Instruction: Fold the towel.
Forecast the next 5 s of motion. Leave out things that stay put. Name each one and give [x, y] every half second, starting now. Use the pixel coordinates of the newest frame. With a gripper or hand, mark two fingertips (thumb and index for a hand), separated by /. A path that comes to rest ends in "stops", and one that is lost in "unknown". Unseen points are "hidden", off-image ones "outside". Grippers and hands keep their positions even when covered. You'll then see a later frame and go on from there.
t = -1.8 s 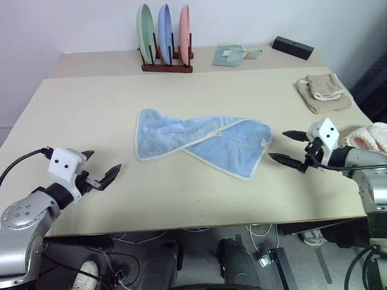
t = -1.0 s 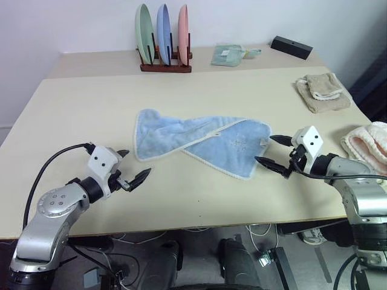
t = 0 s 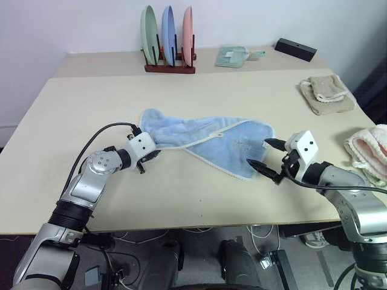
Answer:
light blue towel: [205, 141] [192, 146] [179, 151] [185, 140] [184, 102] [182, 102] [184, 134] [186, 159] stops
left gripper: [156, 147]/[161, 150] [139, 161]/[143, 163] [122, 174]/[125, 176] [115, 155]/[118, 157] [102, 117]/[105, 119] [100, 113]/[103, 116] [107, 134]/[111, 137] [112, 151]/[119, 156] [111, 138]/[125, 148] [140, 134]/[156, 152] [202, 162]/[214, 187]
right gripper: [264, 140]/[246, 159] [254, 128]/[241, 148] [244, 115]/[236, 136] [247, 103]/[245, 111] [262, 78]/[261, 82] [266, 84]/[264, 89] [263, 115]/[262, 119] [258, 138]/[256, 143] [274, 140]/[264, 151] [275, 159]/[261, 173] [248, 161]/[250, 167]

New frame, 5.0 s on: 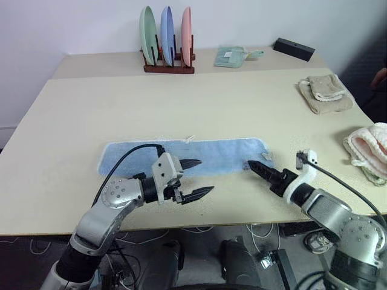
light blue towel: [186, 157] [193, 156] [198, 156] [203, 157] [207, 157] [207, 157] [203, 156] [181, 153] [173, 152] [175, 153] [177, 153]
left gripper: [202, 162]/[214, 187] [198, 164]/[211, 188] [190, 161]/[204, 183] [182, 159]/[198, 179] [171, 159]/[189, 175] [152, 176]/[172, 179] [138, 176]/[156, 169] [122, 150]/[129, 147] [141, 145]/[147, 147] [186, 154]/[195, 162] [159, 139]/[168, 144]
right gripper: [248, 161]/[250, 167] [270, 152]/[272, 156] [262, 145]/[261, 150] [253, 138]/[250, 143] [243, 134]/[242, 137] [234, 128]/[224, 144] [224, 127]/[210, 151] [223, 135]/[210, 160] [225, 140]/[212, 165] [229, 143]/[216, 167] [211, 134]/[205, 145]

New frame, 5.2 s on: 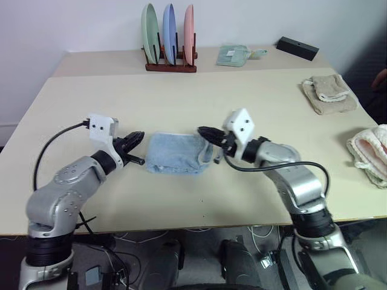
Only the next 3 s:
light blue towel: [178, 153] [178, 155] [176, 155] [182, 154] [227, 149] [273, 144] [298, 142]
left gripper: [141, 132]/[145, 132] [155, 152]/[158, 153] [150, 155]/[153, 156] [149, 156]/[152, 158] [159, 154]/[162, 156] [169, 152]/[172, 154] [175, 151]/[178, 153]
right gripper: [198, 127]/[197, 130] [187, 154]/[186, 157] [184, 158]/[186, 162] [189, 158]/[192, 163] [238, 152]/[241, 158] [287, 146]/[289, 152] [337, 138]/[334, 145]
human hand: [378, 83]/[372, 87] [378, 83]/[372, 87] [375, 86]/[368, 90] [371, 88]/[365, 92] outside outside outside

